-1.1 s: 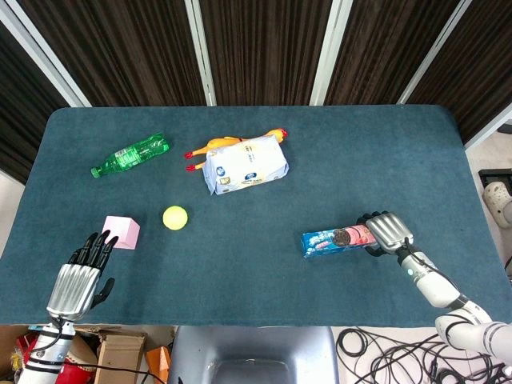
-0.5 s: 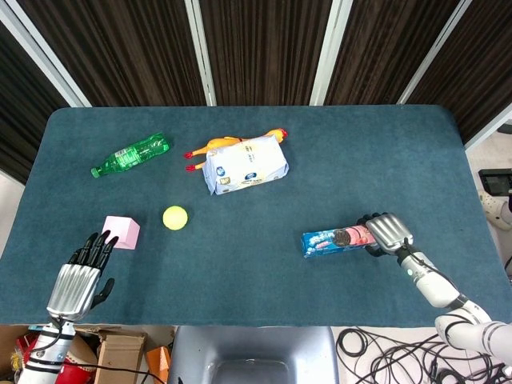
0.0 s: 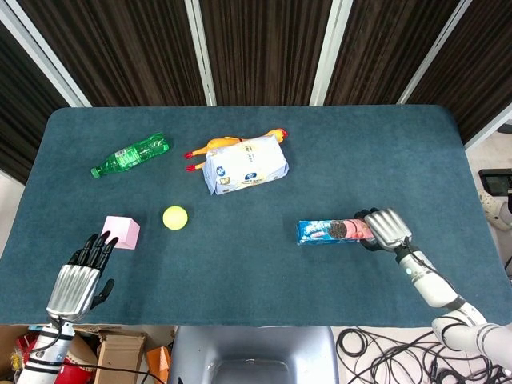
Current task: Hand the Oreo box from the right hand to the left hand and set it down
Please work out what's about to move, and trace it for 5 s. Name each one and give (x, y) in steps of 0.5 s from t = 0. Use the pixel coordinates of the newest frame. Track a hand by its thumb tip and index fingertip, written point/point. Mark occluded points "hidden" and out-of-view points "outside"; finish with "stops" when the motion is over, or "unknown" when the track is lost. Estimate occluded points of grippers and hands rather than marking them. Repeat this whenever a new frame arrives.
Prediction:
blue and pink Oreo box: (336, 231) (308, 232) (266, 239) (249, 241) (249, 239) (248, 240) (246, 245) (246, 243) (241, 237) (201, 228) (136, 215)
left robot hand: (112, 280)/(117, 238) (132, 284)/(141, 242) (171, 286)/(182, 243) (200, 278)/(209, 233) (217, 274)/(222, 229) (226, 269)/(227, 226) (225, 268)/(229, 237) (220, 266)/(224, 245) (213, 265)/(216, 245) (173, 258)/(176, 239) (108, 248)/(109, 232)
right robot hand: (361, 241)/(355, 217) (336, 237)/(327, 212) (295, 241)/(285, 216) (277, 243)/(266, 218) (275, 241)/(264, 216) (275, 242)/(263, 217) (273, 245)/(261, 220) (274, 242)/(263, 217) (287, 235)/(273, 202) (324, 233)/(310, 191) (377, 236)/(369, 192)

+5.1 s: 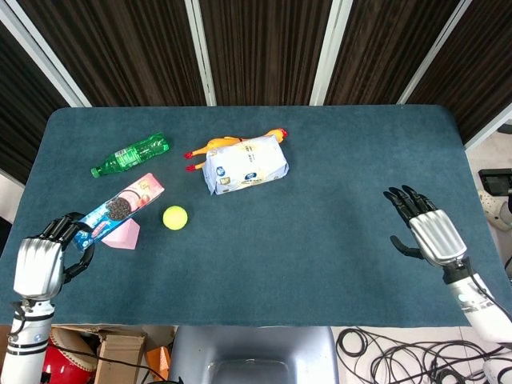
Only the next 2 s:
blue and pink Oreo box: (118, 211) (123, 237) (145, 260) stops
left robot hand: (91, 246)/(91, 230) (98, 266)/(98, 251) (115, 283)/(120, 261) (109, 282)/(114, 246) (100, 279)/(102, 238)
right robot hand: (391, 237)/(384, 193) (396, 246)/(390, 202) stops

